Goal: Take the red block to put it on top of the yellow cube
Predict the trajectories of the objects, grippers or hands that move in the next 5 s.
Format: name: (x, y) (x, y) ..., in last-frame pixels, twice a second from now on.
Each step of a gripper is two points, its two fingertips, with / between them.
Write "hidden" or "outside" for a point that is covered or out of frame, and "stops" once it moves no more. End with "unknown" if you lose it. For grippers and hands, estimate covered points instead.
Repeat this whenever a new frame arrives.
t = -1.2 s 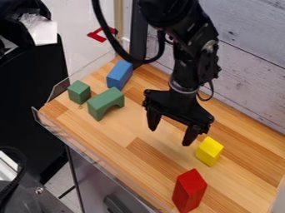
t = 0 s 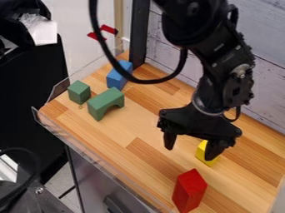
red block: (189, 191) (189, 191) (196, 193) (204, 194) (203, 194) (203, 181) (211, 164) (227, 154) (232, 134) (222, 134) (216, 135)
black robot gripper: (169, 149)/(208, 160) (171, 167)/(212, 173) (181, 183)/(221, 181) (187, 193)/(225, 186) (186, 197)/(221, 188) (189, 180)/(220, 175) (197, 160)/(229, 162) (212, 149)/(246, 158) (217, 128)/(248, 139) (208, 127)/(238, 138) (202, 128)/(231, 139)

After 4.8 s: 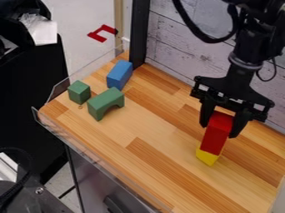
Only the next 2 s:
red block: (216, 133) (215, 137) (216, 140) (218, 138) (218, 138)
black robot gripper: (203, 127)/(232, 137) (202, 131)/(230, 142) (203, 133)/(231, 144) (203, 131)/(237, 144) (199, 129)/(237, 142)

